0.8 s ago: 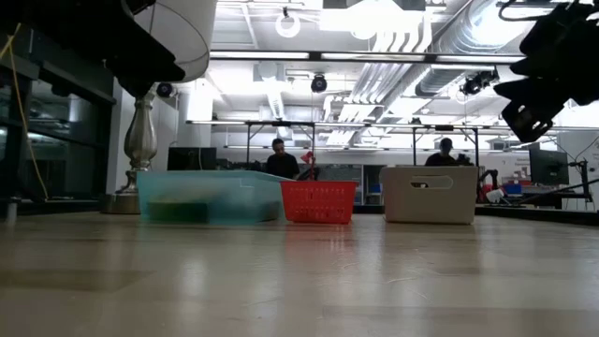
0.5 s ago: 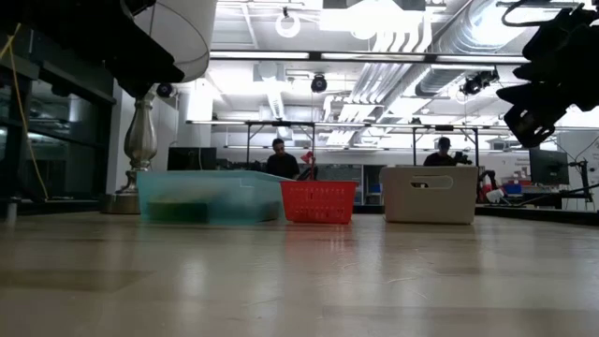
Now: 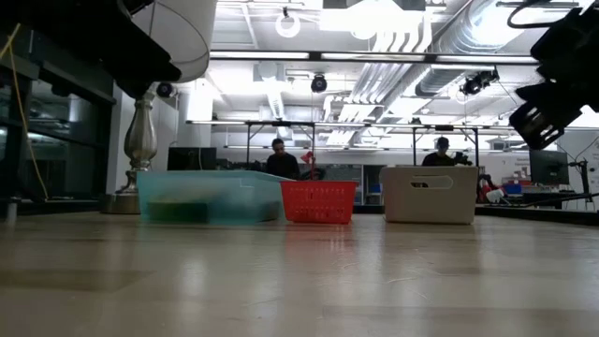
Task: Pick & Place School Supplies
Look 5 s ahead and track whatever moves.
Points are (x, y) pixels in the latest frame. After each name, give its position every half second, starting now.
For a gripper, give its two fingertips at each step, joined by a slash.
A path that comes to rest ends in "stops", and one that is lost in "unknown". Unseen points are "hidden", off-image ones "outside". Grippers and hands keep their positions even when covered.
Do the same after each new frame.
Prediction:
robot's left gripper: (178, 70)/(168, 56) (172, 65)/(160, 51) (172, 64)/(161, 49) (168, 60)/(154, 47) (109, 27)/(83, 9) (81, 23)/(50, 5) (84, 43)/(55, 28) (86, 55)/(57, 41) (81, 79)/(52, 67) (90, 82)/(63, 70) (90, 83)/(64, 71)
robot's right gripper: (535, 78)/(518, 96) (561, 77)/(538, 94) (539, 84)/(521, 100) stops

